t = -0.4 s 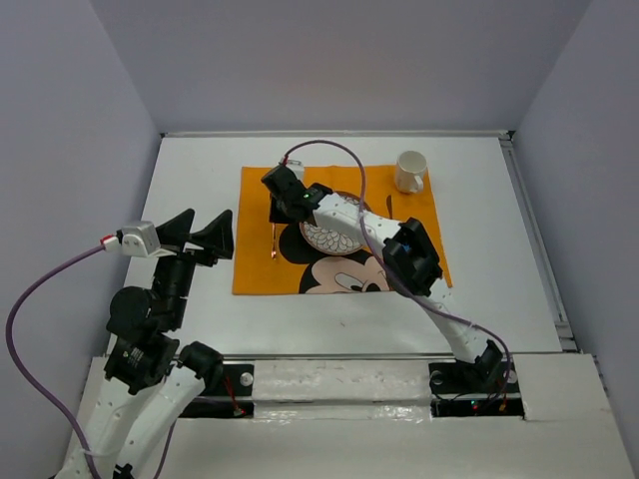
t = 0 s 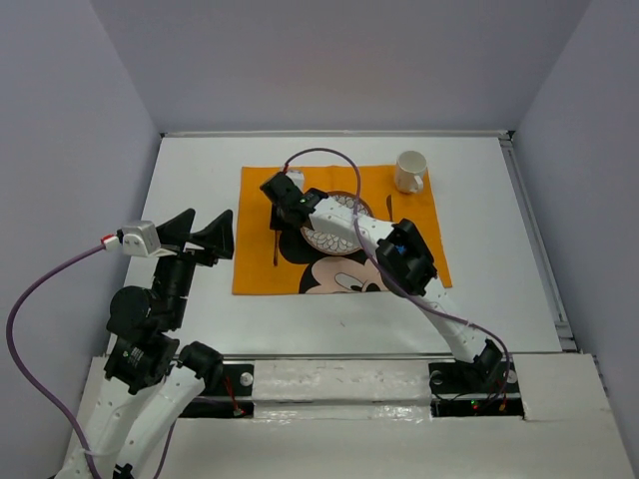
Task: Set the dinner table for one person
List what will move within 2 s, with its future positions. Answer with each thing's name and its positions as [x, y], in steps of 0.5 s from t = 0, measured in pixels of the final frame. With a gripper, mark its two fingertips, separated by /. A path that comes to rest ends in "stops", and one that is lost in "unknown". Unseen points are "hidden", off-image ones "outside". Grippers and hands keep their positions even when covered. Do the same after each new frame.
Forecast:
robot's right gripper: [277, 226]/[277, 226] [274, 228]/[281, 229] [264, 220]/[293, 221] [330, 204]/[362, 195] [453, 219]/[483, 225]

